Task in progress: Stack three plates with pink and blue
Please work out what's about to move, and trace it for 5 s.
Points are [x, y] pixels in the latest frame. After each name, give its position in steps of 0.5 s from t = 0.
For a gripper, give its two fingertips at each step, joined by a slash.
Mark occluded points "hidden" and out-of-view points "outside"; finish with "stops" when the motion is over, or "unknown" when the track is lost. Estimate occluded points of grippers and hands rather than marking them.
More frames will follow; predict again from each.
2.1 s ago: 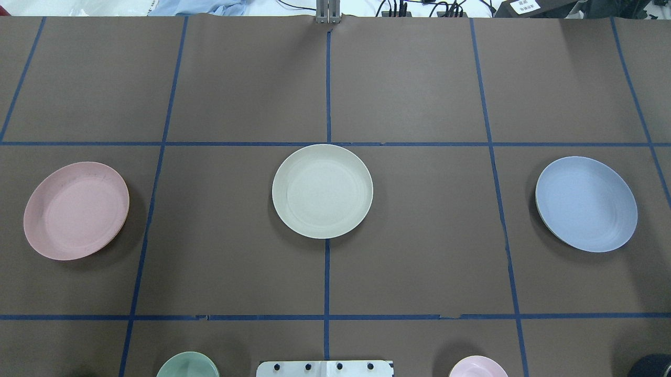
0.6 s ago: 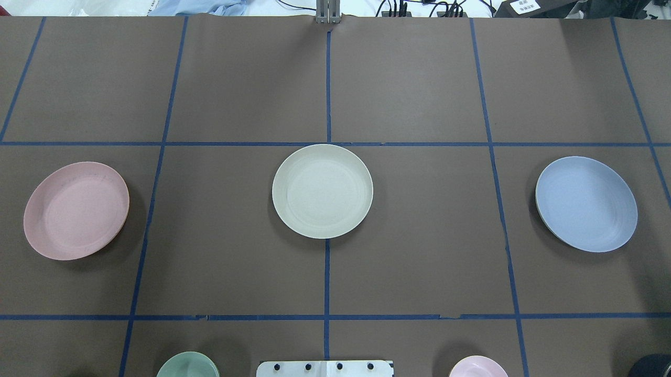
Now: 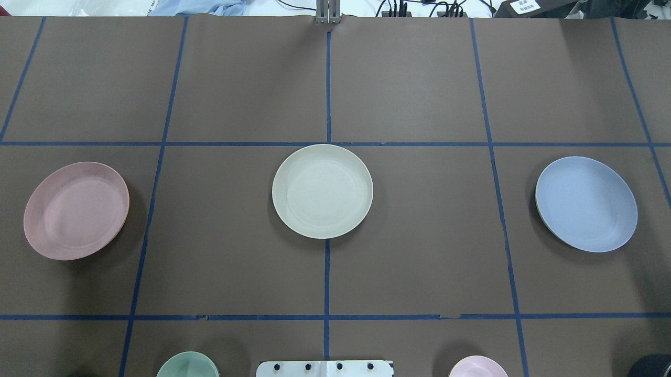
pink plate: [77, 210] [77, 210] [81, 212] [85, 214] [99, 216] [140, 201] [208, 184] [296, 194] [326, 199] [330, 197] [331, 195]
robot's left gripper: outside [2, 178]/[33, 188] [27, 194]/[55, 200] [40, 203]/[56, 206] [58, 199]/[62, 200] [80, 184]/[82, 185] [159, 162]/[161, 162] [258, 183]/[260, 183] [277, 188]/[279, 188] [283, 186]/[286, 186] [282, 184]/[285, 184]

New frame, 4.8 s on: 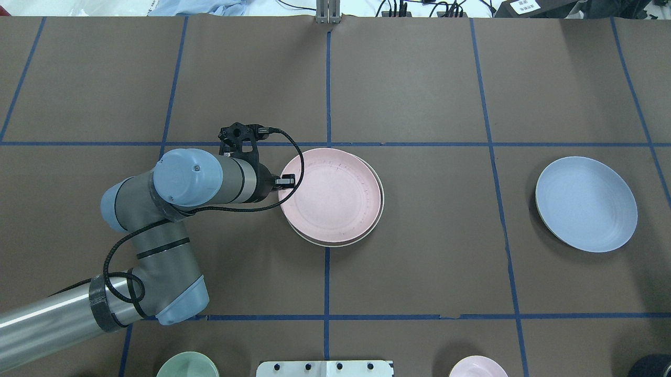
light blue plate: [586, 204] [586, 204] [586, 204] [586, 204] [586, 204] [586, 204] [581, 207] [575, 210] [567, 212] [492, 166] [404, 158]
robot's left gripper: [283, 184]/[285, 184] [272, 183]/[294, 181] [242, 167]/[279, 172] [157, 124]/[194, 145] [39, 83]/[70, 117] [23, 82]/[53, 117] stops
robot's right gripper: outside outside outside outside outside [637, 205]/[663, 206] [619, 212]/[641, 212] [624, 215]/[631, 215] [612, 203]/[614, 203] [537, 154]/[539, 155] [454, 155]/[455, 155]

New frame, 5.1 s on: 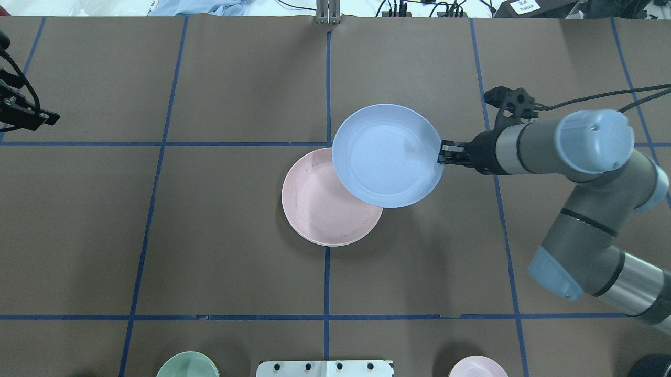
light blue plate: [388, 156] [344, 177] [332, 194] stops
robot's left gripper: [25, 85]/[55, 119] [25, 86]/[55, 119] [25, 86]/[55, 119] [25, 87]/[55, 120] [20, 93]/[50, 126] outside outside outside outside outside outside
robot's right gripper: [440, 159]/[441, 159] [393, 182]/[395, 183] [381, 196]/[383, 197] [367, 184]/[390, 189] [405, 141]/[447, 149] [512, 86]/[560, 85] [659, 98]/outside outside outside outside outside

